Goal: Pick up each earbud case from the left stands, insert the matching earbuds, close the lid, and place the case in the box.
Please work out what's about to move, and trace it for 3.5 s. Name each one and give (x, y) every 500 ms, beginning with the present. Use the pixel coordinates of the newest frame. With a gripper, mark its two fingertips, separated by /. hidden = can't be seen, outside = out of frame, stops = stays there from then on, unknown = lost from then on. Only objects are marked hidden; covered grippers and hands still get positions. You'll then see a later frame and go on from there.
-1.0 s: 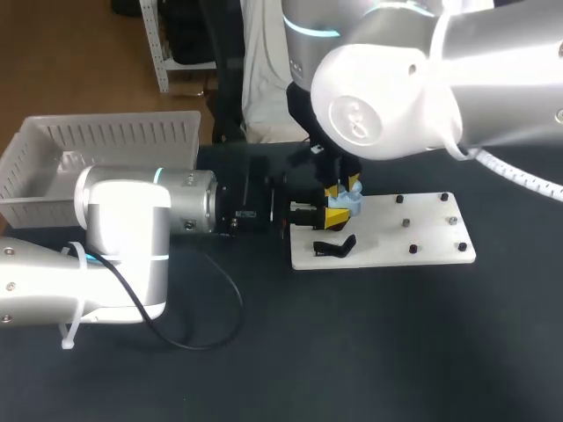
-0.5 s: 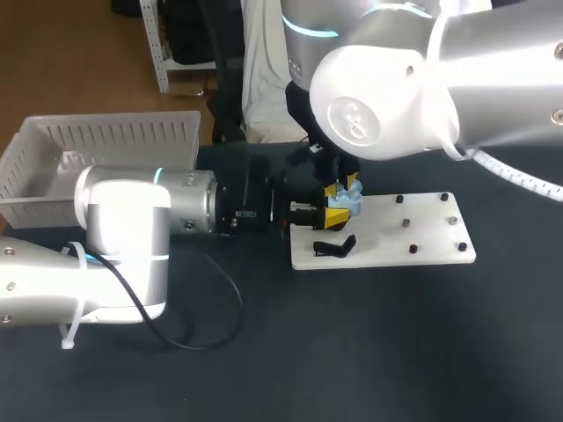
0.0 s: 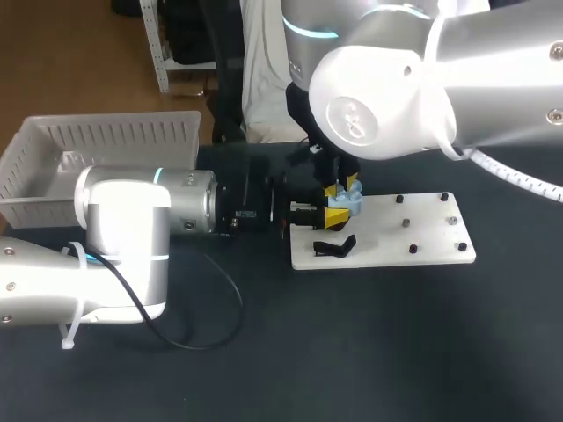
robot's right gripper: (336, 193)/(345, 189) (337, 194)/(346, 190) (338, 195)/(346, 191) (330, 198)/(352, 186) (338, 161)/(393, 147) (356, 172)/(410, 162) (360, 184)/(414, 175) (381, 154)/(440, 152)

